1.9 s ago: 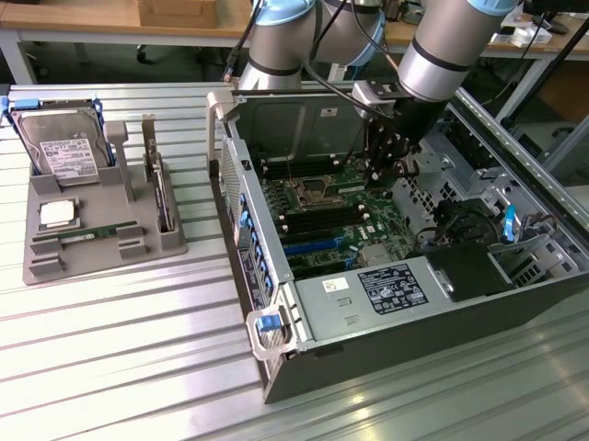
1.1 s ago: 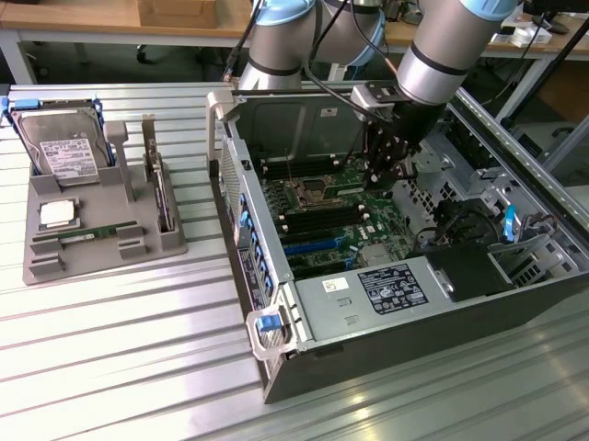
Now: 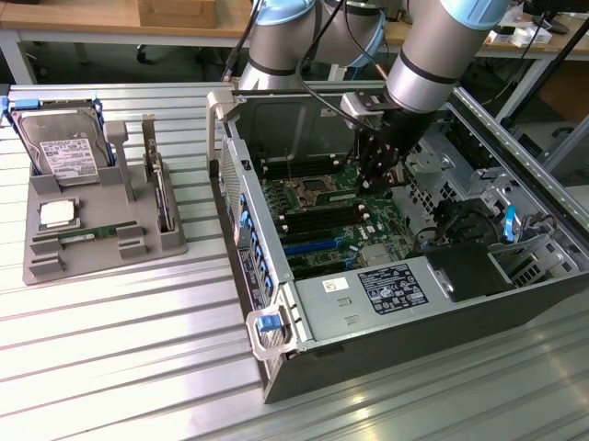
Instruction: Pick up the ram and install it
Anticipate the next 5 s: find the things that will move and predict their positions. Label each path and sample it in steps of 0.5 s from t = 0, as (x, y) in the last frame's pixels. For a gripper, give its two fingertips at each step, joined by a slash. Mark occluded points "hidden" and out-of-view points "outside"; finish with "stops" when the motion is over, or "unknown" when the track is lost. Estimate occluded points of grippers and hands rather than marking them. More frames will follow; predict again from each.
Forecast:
green RAM stick: (348, 196) (347, 204) (343, 209) (336, 211) (330, 212) (328, 213) (326, 214) stops
gripper: (358, 192)/(359, 193) (357, 198)/(358, 200) (356, 204)/(356, 205) (349, 206)/(349, 207) (340, 207)/(341, 208) (337, 208)/(338, 209) stops

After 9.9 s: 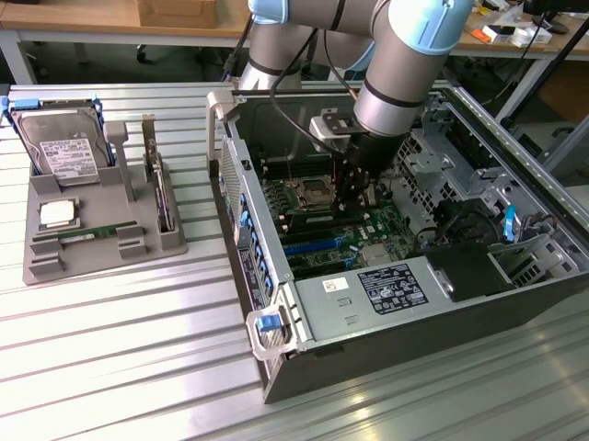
gripper: (339, 214)/(339, 216) (338, 215)/(339, 216) (338, 215)/(339, 217) (338, 212)/(340, 217) (340, 210)/(340, 210) (365, 207)/(365, 207) (383, 202)/(384, 202) (389, 190)/(390, 191) (382, 192)/(382, 192) (367, 200)/(368, 200) (362, 206)/(362, 206)

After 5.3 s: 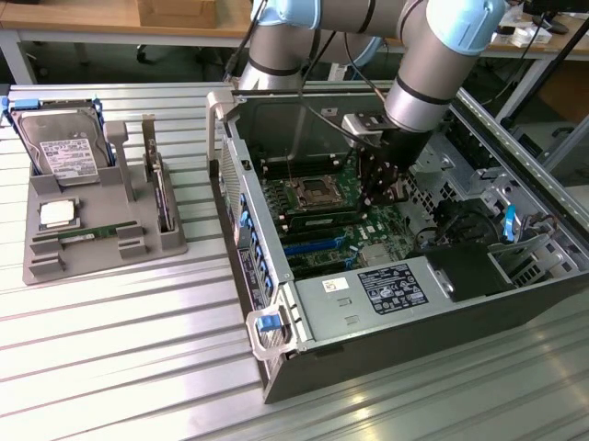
gripper: (361, 210)/(361, 210) (364, 204)/(364, 204) (348, 205)/(348, 205) (320, 210)/(320, 210) (303, 215)/(303, 216) (304, 213)/(304, 213) (317, 209)/(318, 209) (340, 206)/(340, 206) (361, 203)/(361, 203) (370, 201)/(370, 201) (376, 192)/(377, 192)

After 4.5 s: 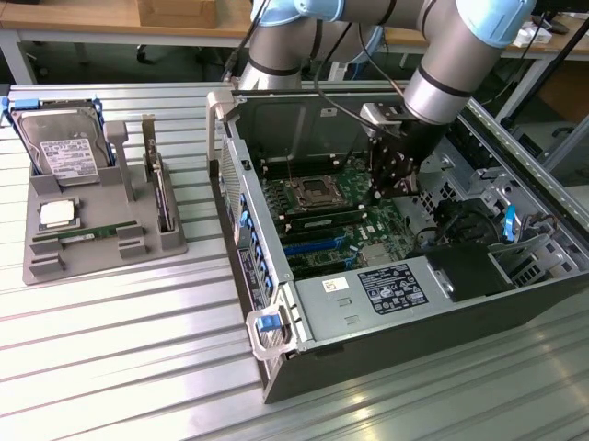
gripper: (370, 201)/(370, 201) (376, 192)/(377, 192) (382, 184)/(382, 184) stops

